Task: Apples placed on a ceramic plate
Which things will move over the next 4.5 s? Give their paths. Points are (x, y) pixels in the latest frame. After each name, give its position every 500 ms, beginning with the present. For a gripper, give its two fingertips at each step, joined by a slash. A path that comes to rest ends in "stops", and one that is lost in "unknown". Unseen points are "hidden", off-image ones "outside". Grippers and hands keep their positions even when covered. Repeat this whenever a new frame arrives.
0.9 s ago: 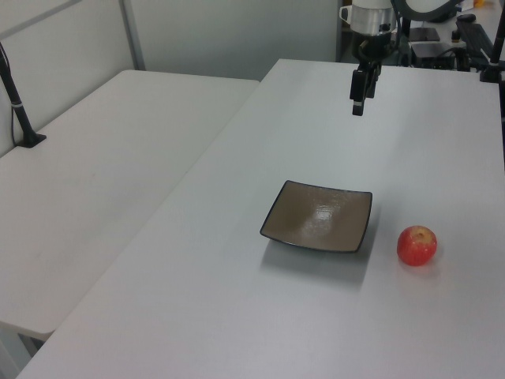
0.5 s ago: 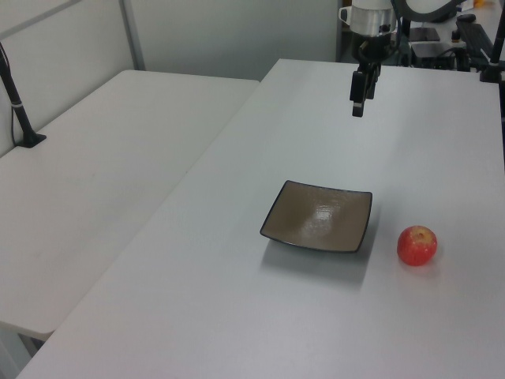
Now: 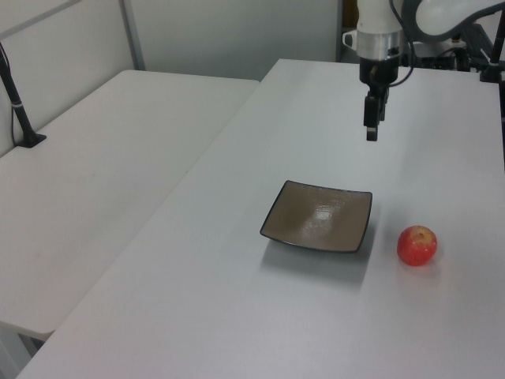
red apple: (417, 246) (417, 246) (417, 246) (416, 246) (403, 231) (364, 188) (309, 212) (335, 211) (327, 215) (325, 213)
gripper: (379, 120)/(371, 139) (413, 170)/(416, 193) (423, 212)/(430, 239) (417, 230)/(425, 256) (405, 220)/(410, 241) (371, 171)/(368, 188) (353, 163)/(346, 182) (353, 162)/(346, 181) (360, 139)/(349, 159) (372, 107)/(360, 124)

